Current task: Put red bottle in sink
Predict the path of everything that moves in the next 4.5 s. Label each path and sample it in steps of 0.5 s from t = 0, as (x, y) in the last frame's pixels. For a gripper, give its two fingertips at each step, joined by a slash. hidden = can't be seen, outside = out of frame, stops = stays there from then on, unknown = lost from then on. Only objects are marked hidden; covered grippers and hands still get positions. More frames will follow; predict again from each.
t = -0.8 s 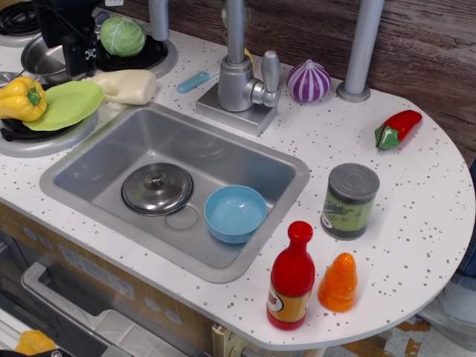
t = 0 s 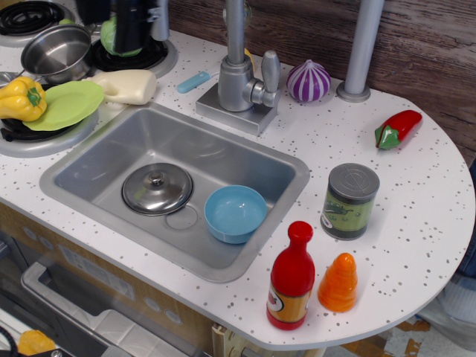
red bottle: (292, 280) (292, 280) (292, 280) (292, 280) (292, 280) (292, 280) (244, 232) (185, 172) (157, 175) (151, 188)
black robot gripper: (88, 25)/(125, 53) (194, 74)/(248, 104) (331, 221)/(400, 262) (311, 212)/(377, 256) (287, 220)/(348, 262) (269, 235)/(323, 272) (222, 183)/(259, 209) (167, 114)/(185, 129) (138, 128)/(149, 138) (130, 147)/(140, 157)

